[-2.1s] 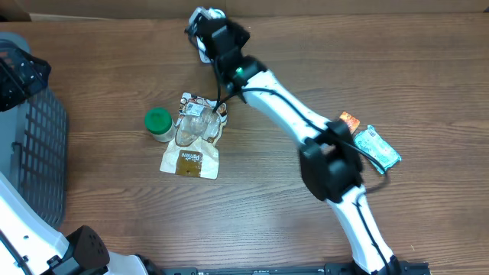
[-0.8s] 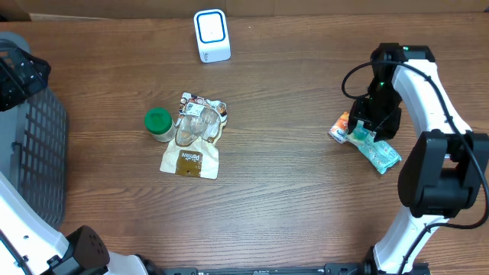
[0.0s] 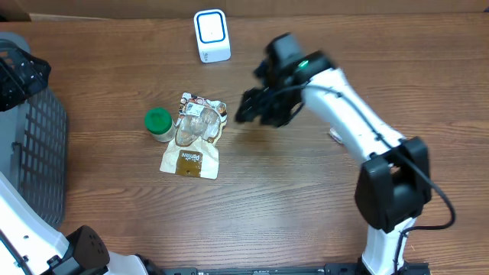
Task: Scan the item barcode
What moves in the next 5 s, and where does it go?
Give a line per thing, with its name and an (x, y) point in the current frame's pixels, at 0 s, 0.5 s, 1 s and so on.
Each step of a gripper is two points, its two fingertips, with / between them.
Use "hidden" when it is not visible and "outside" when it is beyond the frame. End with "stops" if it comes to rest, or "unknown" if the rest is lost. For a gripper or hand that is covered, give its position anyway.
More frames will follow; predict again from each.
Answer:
beige and brown snack pouch: (195, 136) (195, 136) (195, 136) (192, 137) (208, 140) (232, 148) (230, 145) (225, 103) (237, 86) (245, 64) (236, 26)
robot's right gripper: (236, 123)/(257, 125) (209, 154)/(229, 157) (198, 147)/(217, 155) (197, 151)/(205, 154) (213, 157)/(213, 157) (242, 160)/(242, 160) (241, 163)/(241, 163) (234, 122)/(234, 122) (250, 115)/(250, 115) (255, 89)/(255, 89) (246, 55)/(246, 55)

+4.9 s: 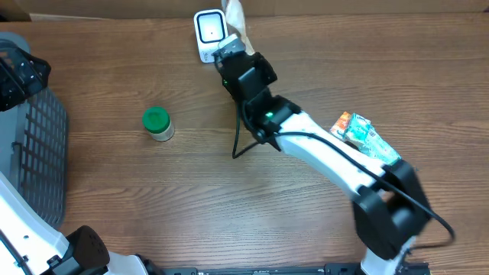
beige and brown snack pouch: (238, 24) (227, 34) (234, 32) (234, 30) (243, 23) (290, 43) (343, 100) (359, 131) (361, 137) stops
robot's right gripper: (246, 57)/(246, 57) (242, 54)/(242, 54) (260, 40)/(260, 40) (251, 41)/(251, 41) (252, 40)/(252, 40) (294, 62)/(295, 62) (350, 118)/(350, 118) (374, 139)/(374, 139) (369, 142)/(382, 156) (401, 115)/(420, 130) (398, 121)/(418, 136)

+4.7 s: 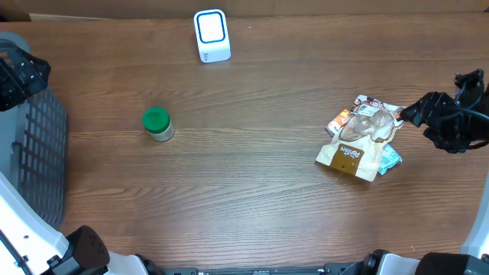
white jar with green lid: (158, 124) (158, 124) (158, 124) (158, 124) (158, 124) (158, 124) (158, 124) (158, 124) (158, 124) (160, 124) (172, 126)
robot's left gripper: outside/(41, 71) outside/(41, 71) outside/(41, 71) outside/(41, 71) (10, 102)/(45, 67) (73, 85)/(88, 76) (107, 96)/(144, 85) (123, 99)/(159, 92) (136, 105)/(173, 104) (145, 119)/(171, 117) (159, 121)/(178, 119)
robot's right gripper: (401, 118)/(421, 132) (385, 118)/(405, 130) (318, 115)/(340, 117) (315, 116)/(337, 118) (317, 117)/(341, 119) (316, 115)/(341, 117) stops

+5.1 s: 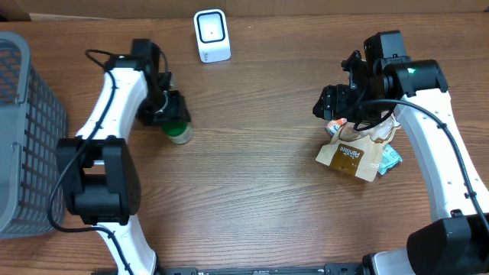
white jar with green lid: (177, 127) (210, 136) (214, 137) (226, 135) stops
robot's left gripper: (166, 122)/(184, 120) (198, 137)/(223, 131) (204, 143)/(231, 135) (219, 149)/(252, 142) (218, 137)/(253, 130) (154, 90)/(194, 75) (82, 92)/(121, 69) (63, 94)/(105, 74) stops
robot's right gripper: (316, 114)/(343, 116) (316, 114)/(343, 116) (316, 114)/(343, 116) (316, 114)/(343, 116) (316, 114)/(343, 116) (316, 114)/(343, 116) (315, 113)/(344, 116) (298, 104)/(331, 103) (246, 124)/(277, 110) (233, 106)/(267, 104) (214, 115)/(248, 118)

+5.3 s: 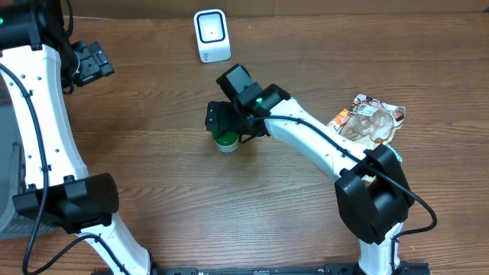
white jar with green lid: (226, 135) (228, 136) (234, 136) (243, 137) (251, 137) (251, 137) (251, 138) (253, 139) hidden hidden hidden
robot's right gripper: (209, 125)/(242, 127) (218, 133)/(238, 130) (227, 141)/(242, 127) (242, 148)/(250, 126) (238, 143)/(259, 113) (247, 118)/(283, 121) (238, 113)/(271, 127) (243, 131)/(269, 140) (245, 138)/(266, 136) (251, 146)/(259, 127) (250, 151)/(249, 129)

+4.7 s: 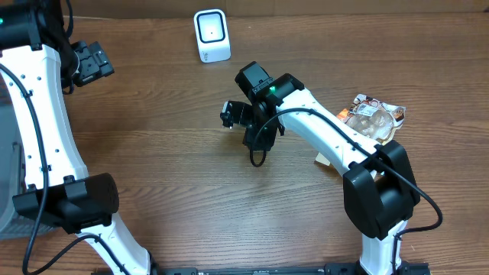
white jar with green lid: hidden hidden hidden (253, 142) (253, 142) (254, 142) (255, 141) (251, 143) (229, 148) (228, 127) (233, 105)
robot's right gripper: (253, 147)/(256, 126) (248, 153)/(246, 126) (237, 141)/(253, 110) (237, 136)/(262, 118) (241, 139)/(269, 120) (242, 141)/(266, 131) (246, 141)/(267, 137) (247, 142)/(265, 137) (223, 151)/(233, 138) (240, 124)/(242, 111) (245, 118)/(248, 100)

